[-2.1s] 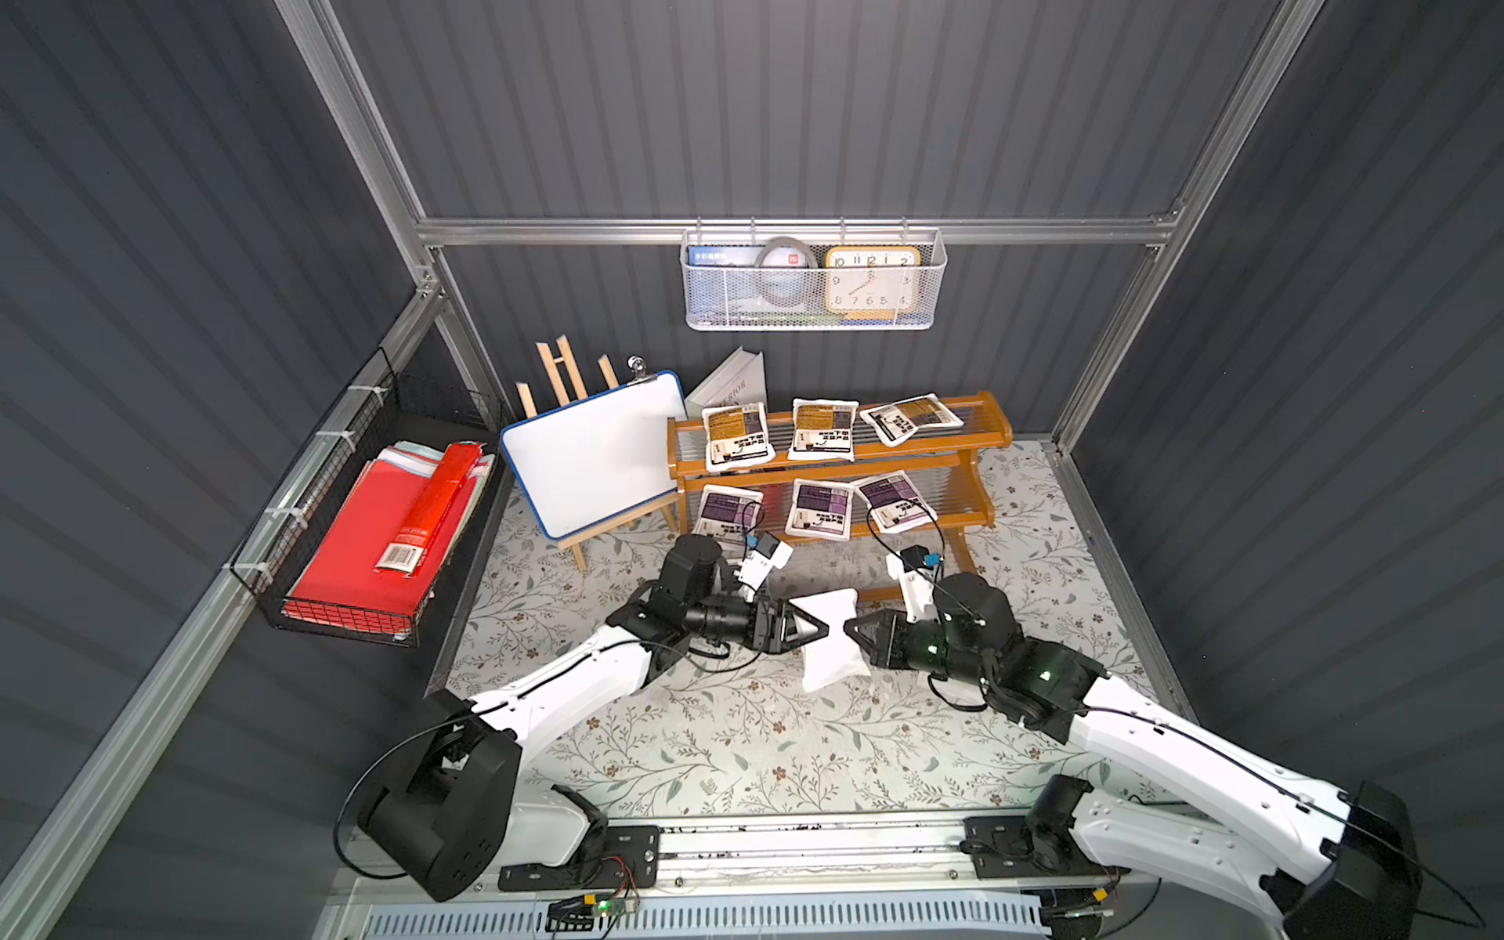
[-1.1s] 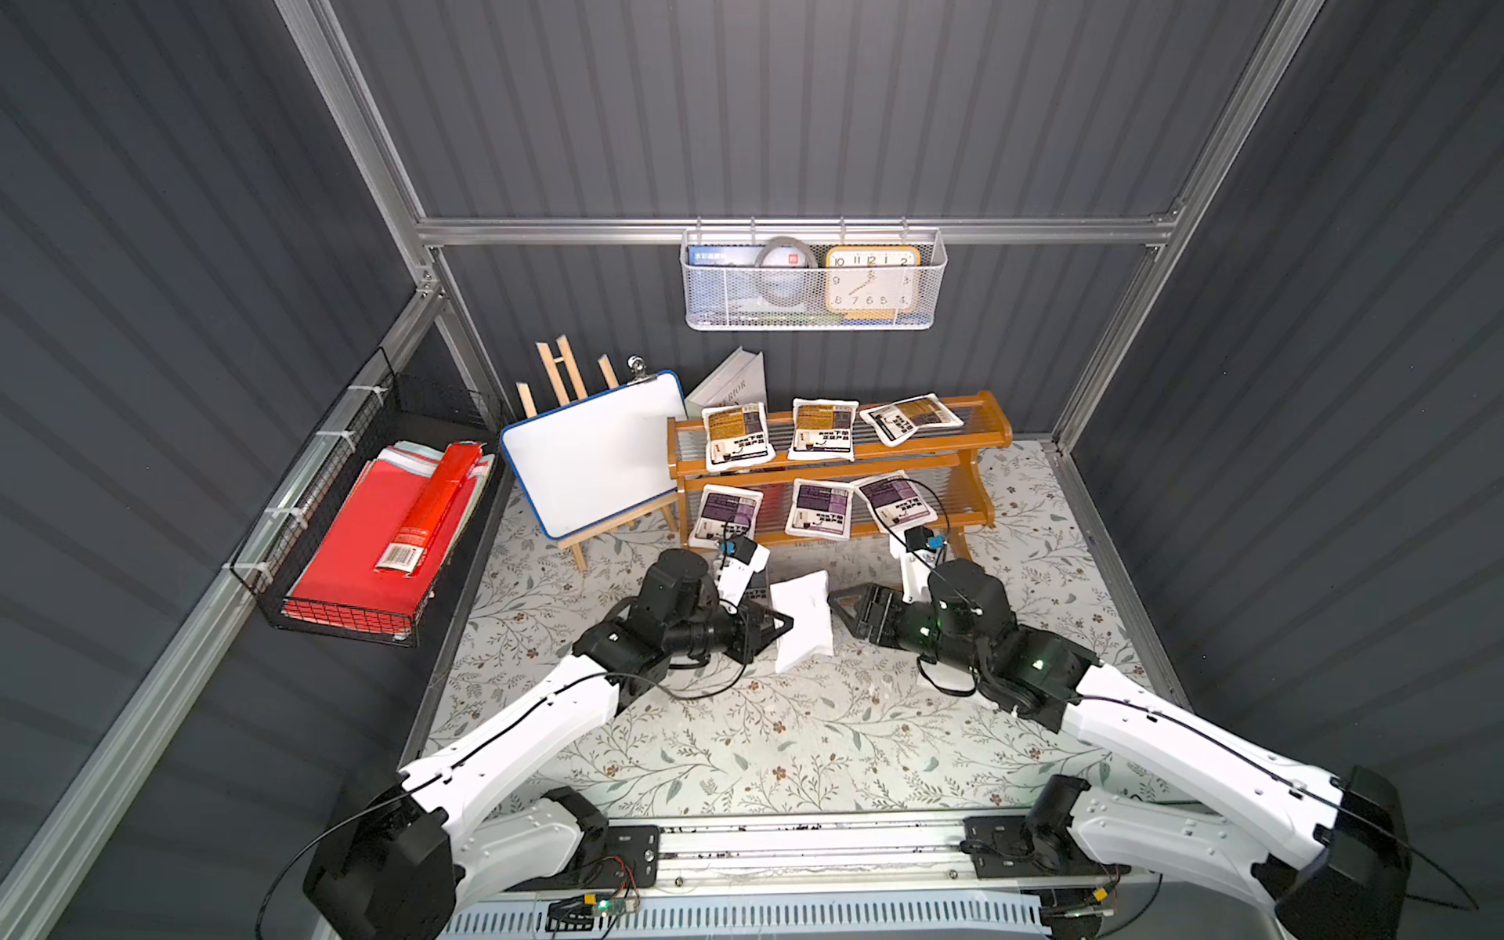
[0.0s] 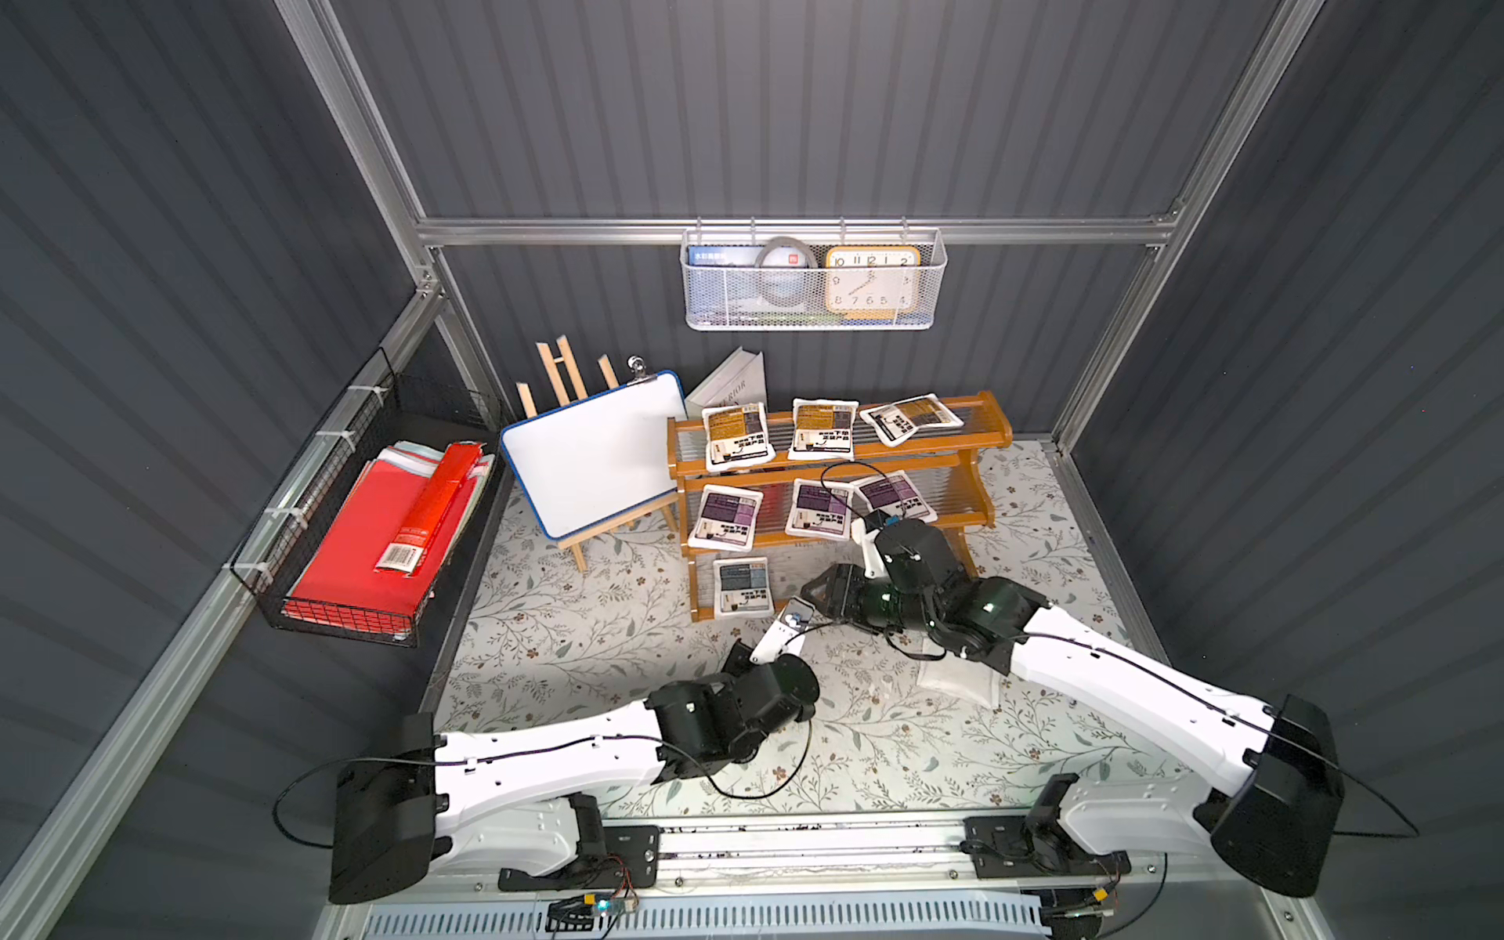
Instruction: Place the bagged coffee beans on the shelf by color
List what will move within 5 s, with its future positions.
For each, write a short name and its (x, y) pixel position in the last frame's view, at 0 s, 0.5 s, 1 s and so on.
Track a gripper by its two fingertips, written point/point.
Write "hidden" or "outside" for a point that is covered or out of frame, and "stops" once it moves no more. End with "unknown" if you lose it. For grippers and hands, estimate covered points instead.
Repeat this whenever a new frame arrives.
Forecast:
grey-label coffee bag: (794, 630) (798, 635) (814, 639) (854, 647) (849, 633) (838, 628) (839, 623) (851, 610) (854, 592) (828, 579) (818, 573)
robot's left gripper: (784, 639)/(788, 642) (788, 646)/(792, 648) (748, 621)/(796, 634) (707, 589)/(754, 583) (711, 596)/(756, 589) (709, 595)/(753, 586) (706, 588)/(750, 583) (720, 592)/(763, 588) stops
robot's right gripper: (802, 591)/(825, 600) (804, 608)/(808, 609) (825, 631)/(827, 631) (885, 627)/(885, 628) (874, 619)/(874, 620) (867, 609)/(867, 609) (857, 612)/(857, 612) (879, 592)/(879, 593) (880, 585)/(880, 586) (855, 584)/(855, 585) (842, 573)/(842, 574)

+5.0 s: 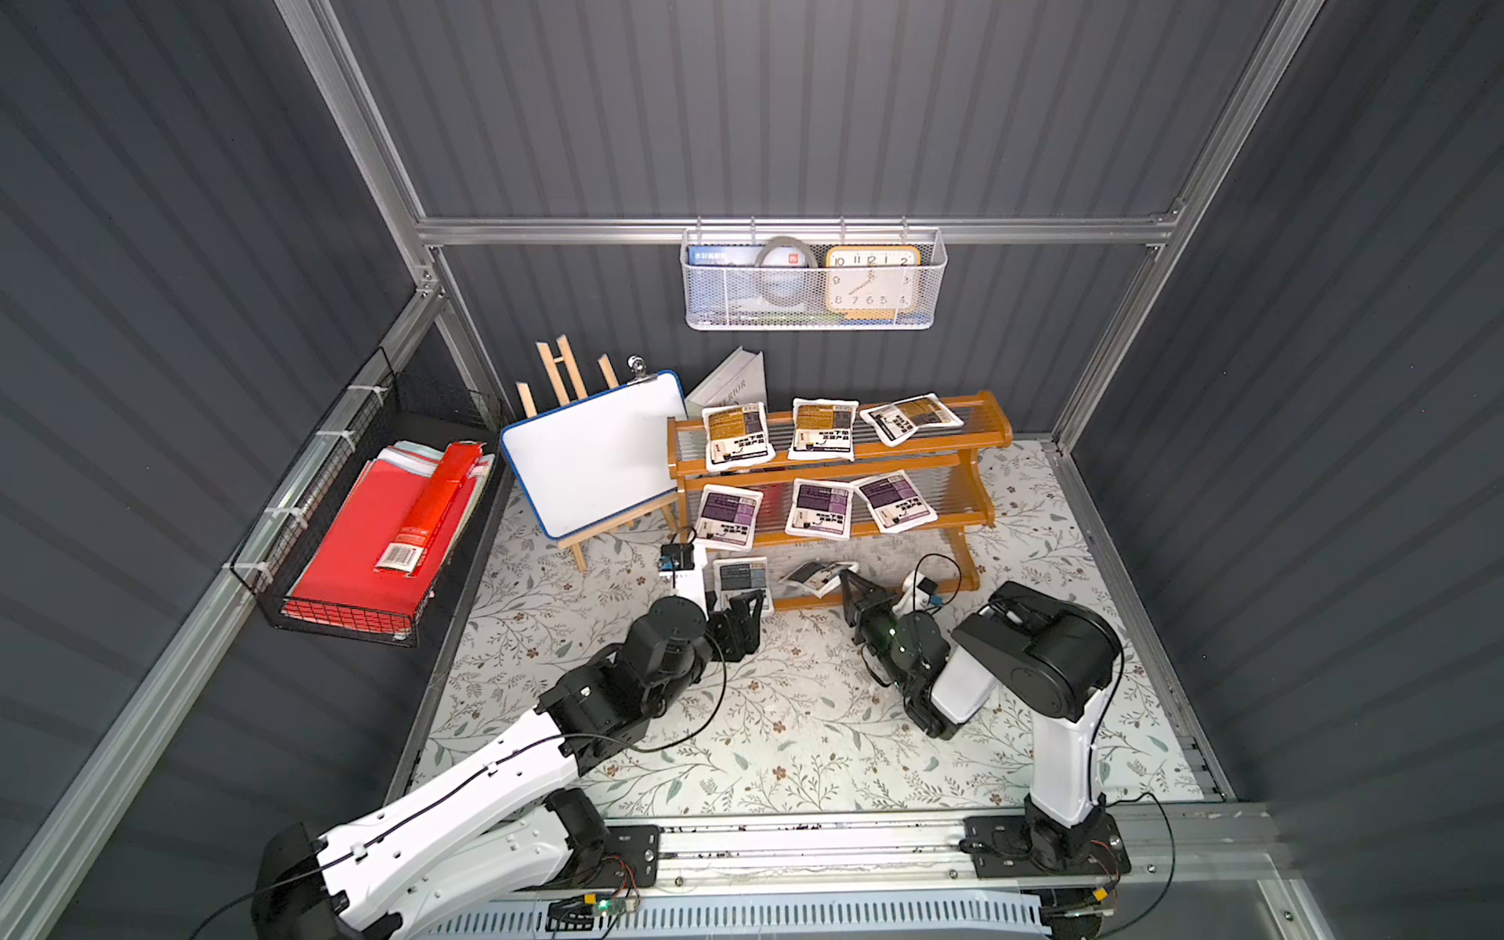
robot's left gripper: (716, 596)/(760, 594) (709, 598)/(754, 596) (707, 593)/(752, 590) (732, 594)/(776, 593) (788, 605)/(795, 606) (796, 586)/(803, 587) (799, 568)/(806, 568) (779, 576)/(787, 575) (780, 572)/(787, 571) (760, 602)/(767, 601) (766, 629)/(775, 629)
robot's right gripper: (842, 573)/(842, 574) (834, 578)/(834, 579) (837, 569)/(842, 591) (881, 571)/(900, 591) (905, 586)/(925, 604) (930, 603)/(949, 622) (951, 616)/(970, 635) (957, 631)/(977, 649) (955, 636)/(975, 654) (944, 644)/(966, 661) (982, 667)/(1002, 692)

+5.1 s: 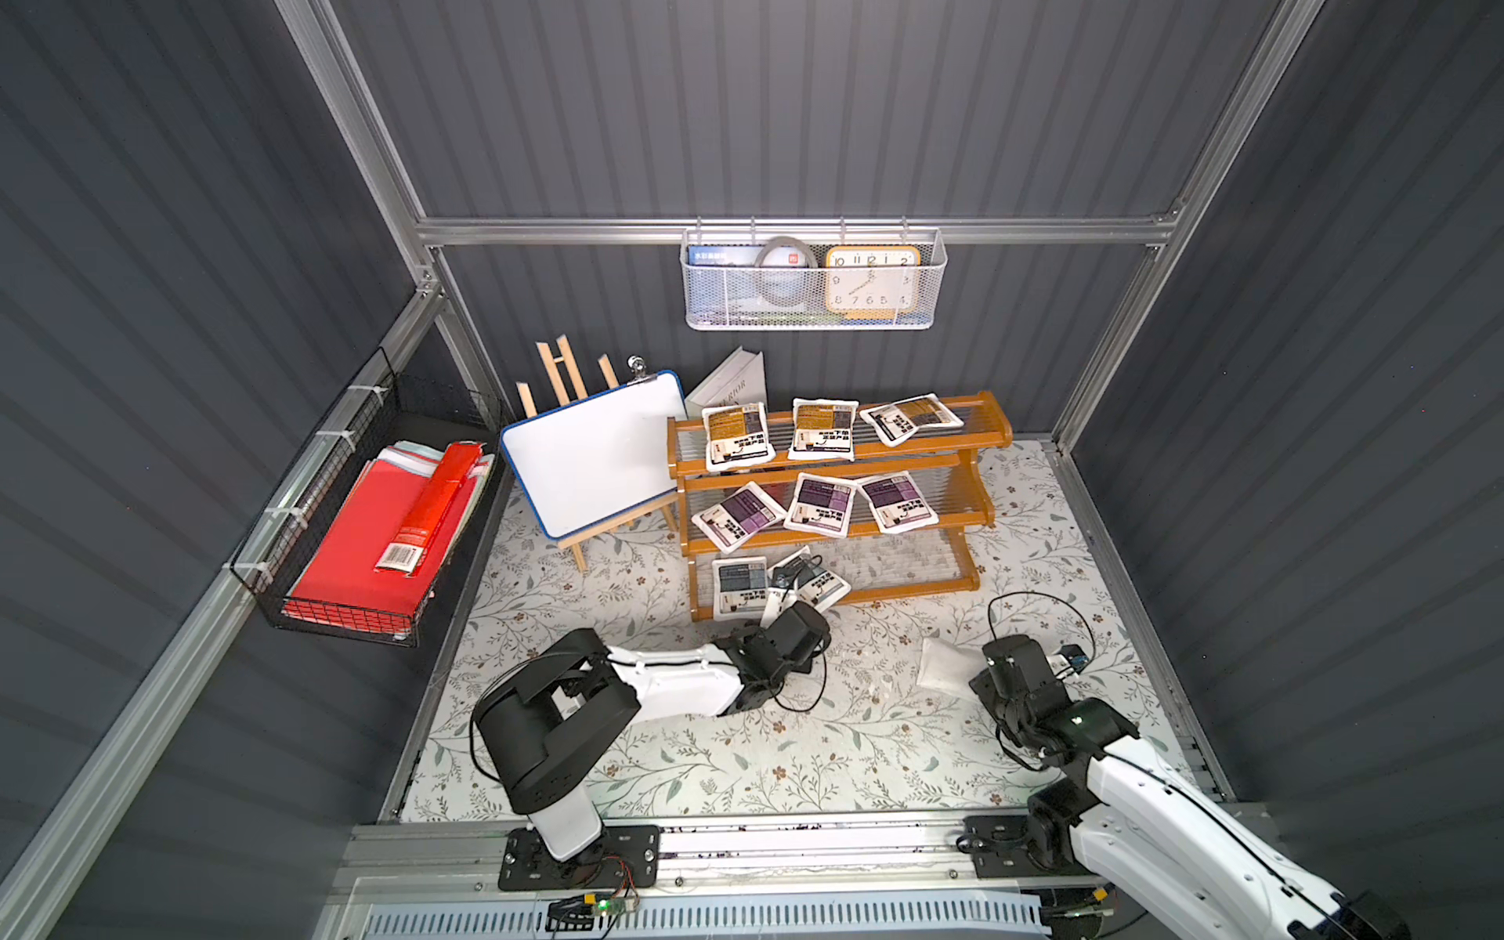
grey-label coffee bag: (956, 674) (956, 674) (956, 674) (952, 673) (946, 666) (943, 639) (922, 618) (872, 632) hidden hidden hidden
robot's left gripper: (785, 626)/(795, 627) (836, 616)/(844, 619) (849, 623)/(857, 626) (915, 637)/(917, 638) (915, 661)/(916, 662) (860, 629)/(862, 631) (836, 578)/(840, 579) (831, 588)/(848, 586) (823, 599)/(847, 592) (831, 612)/(858, 604) (840, 618)/(854, 614)
robot's right gripper: (985, 672)/(1004, 698) (993, 673)/(1009, 700) (999, 664)/(1017, 688) (971, 661)/(986, 682) (952, 664)/(963, 684) (976, 616)/(978, 617) (939, 615)/(941, 616) (873, 628)/(875, 626) (870, 613)/(872, 611) (853, 635)/(855, 633) (823, 647)/(825, 646)

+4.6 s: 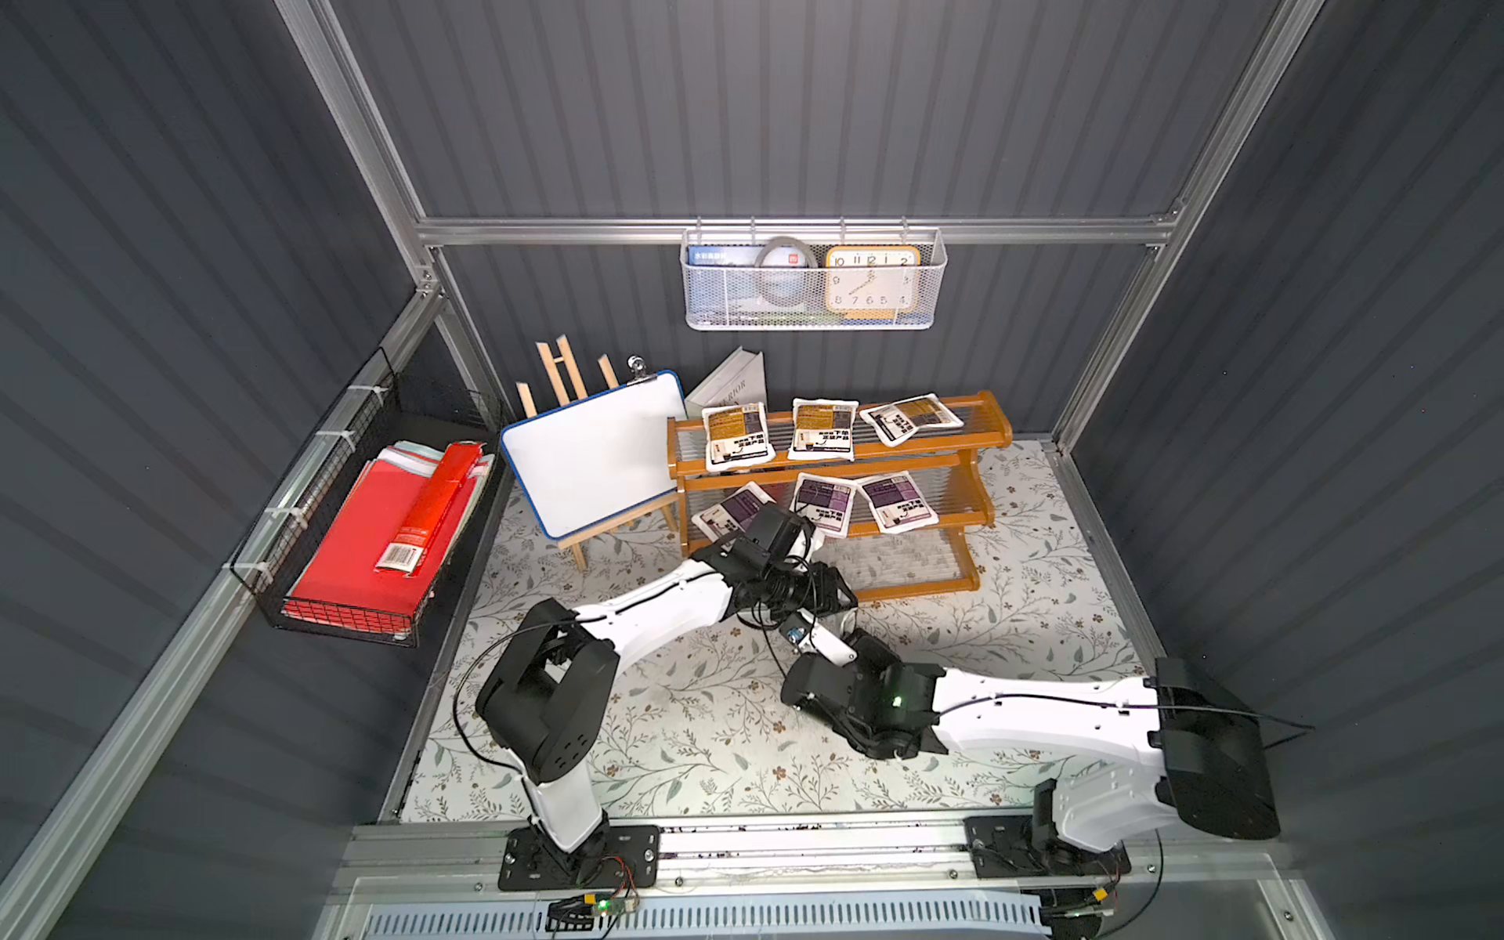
grey-label coffee bag: hidden hidden hidden hidden hidden hidden hidden (820, 681) (805, 621) (784, 575) (771, 556)
robot's left gripper: (832, 612)/(858, 605) (842, 623)/(848, 622) (836, 626)/(841, 625) (833, 626)/(844, 624) (838, 629)/(843, 628) (835, 648)/(840, 647) (837, 654)/(842, 653) (863, 646)/(866, 645) (846, 589)/(847, 591) (779, 501)/(781, 500) (768, 498)/(767, 497)
robot's right gripper: (845, 637)/(847, 636) (821, 651)/(822, 649) (817, 654)/(819, 652) (813, 654)/(815, 652) (807, 652)/(809, 650) (797, 676)/(821, 656) (873, 643)/(921, 636) (953, 602)/(990, 626) (877, 601)/(914, 611) (839, 577)/(861, 574) (807, 591)/(815, 582)

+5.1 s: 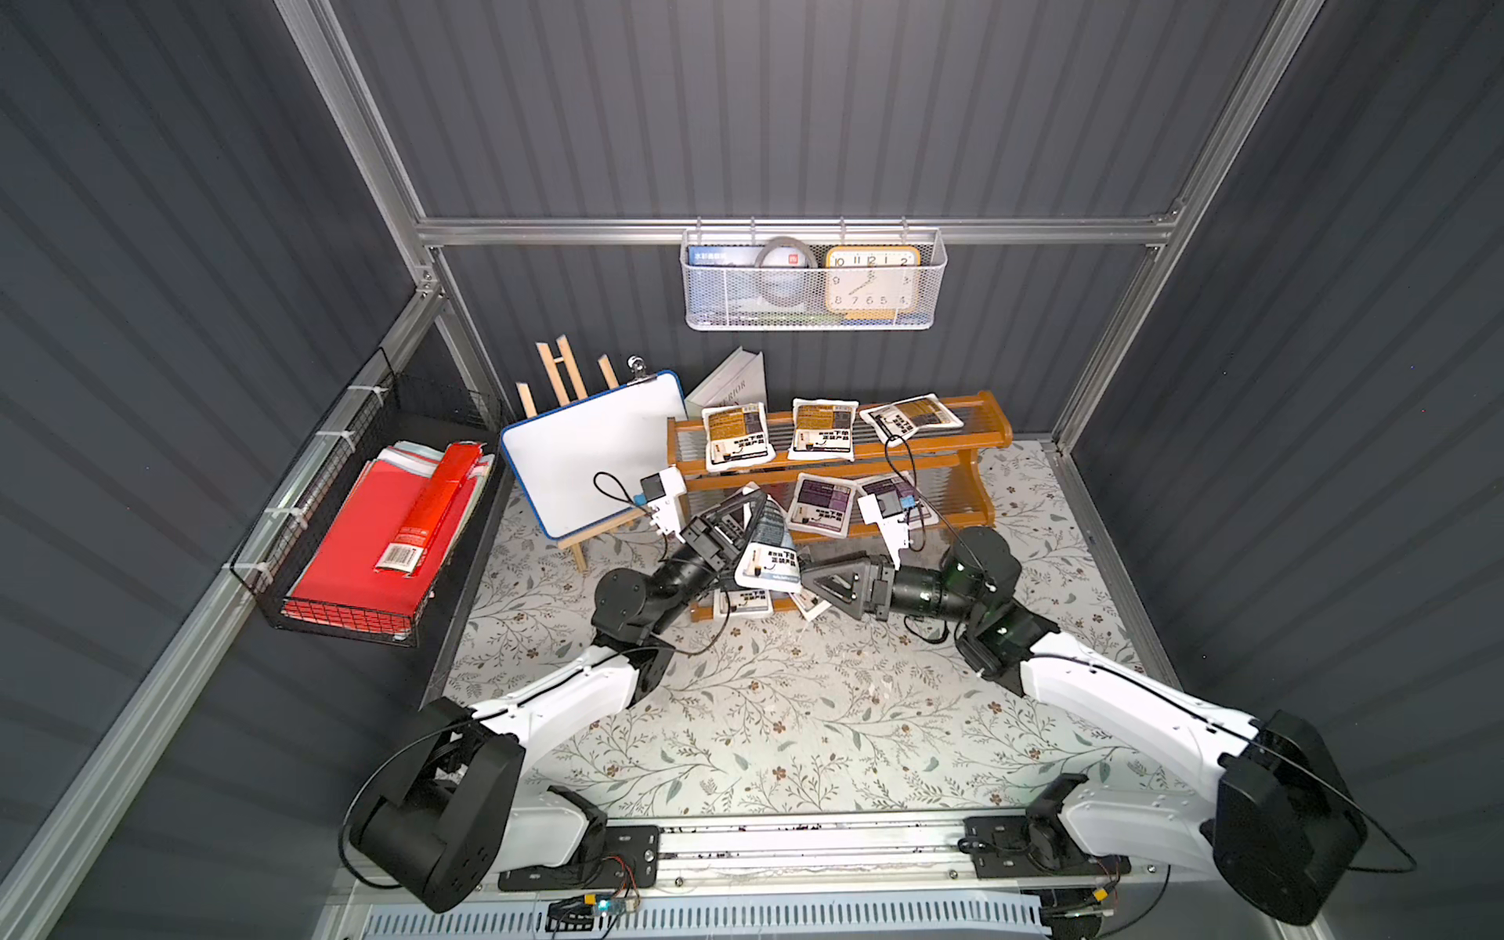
grey-label coffee bag: (768, 552) (766, 552) (766, 562) (785, 587) (830, 624) (865, 626) (881, 600) (898, 573) stops
robot's left gripper: (765, 494)/(764, 493) (763, 493)/(763, 492) (757, 505)/(759, 504) (774, 529)/(776, 529) (732, 532)/(743, 528) (689, 570)/(700, 562) (683, 583)/(695, 574) (681, 582)/(693, 573) (682, 582)/(694, 573) (656, 594)/(672, 583) (553, 620)/(603, 581)
robot's right gripper: (802, 580)/(806, 571) (779, 568)/(778, 564) (775, 576)/(776, 575) (793, 601)/(794, 599) (836, 657)/(839, 656) (881, 643)/(885, 643) (904, 606)/(907, 608) (896, 587)/(900, 589) (890, 571)/(922, 590) (939, 567)/(983, 593) (1043, 588)/(1086, 630)

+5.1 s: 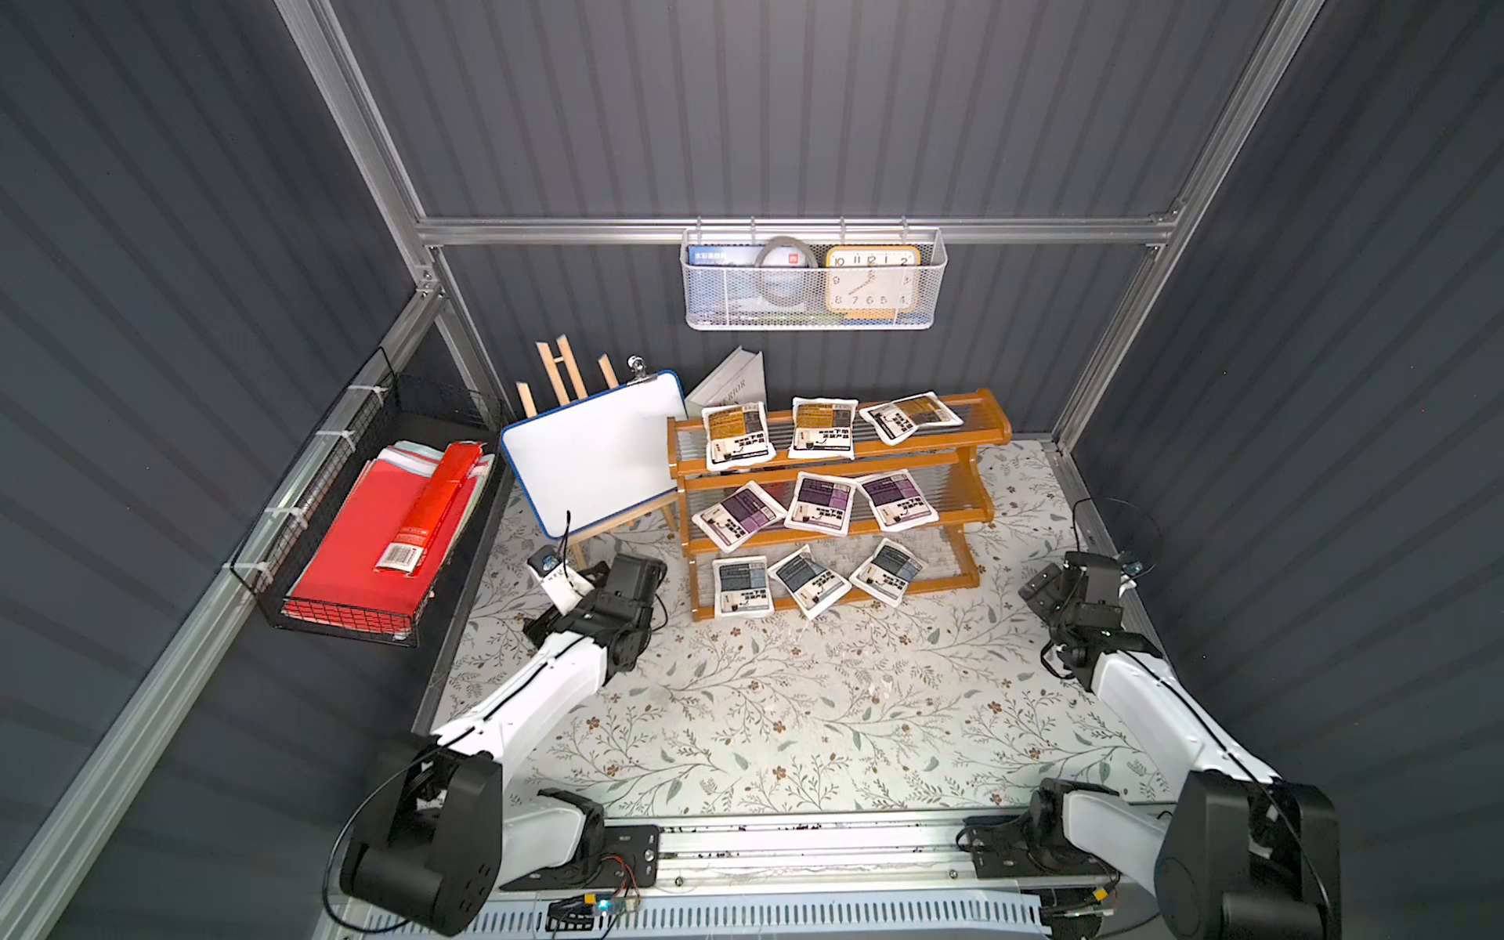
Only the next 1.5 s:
robot's left gripper: (530, 620)/(580, 577) (521, 624)/(570, 588) (544, 577)/(598, 553) (544, 567)/(599, 544)
robot's right gripper: (1044, 580)/(1087, 620) (1008, 561)/(1061, 587) (982, 557)/(1039, 569) (983, 556)/(1041, 568)

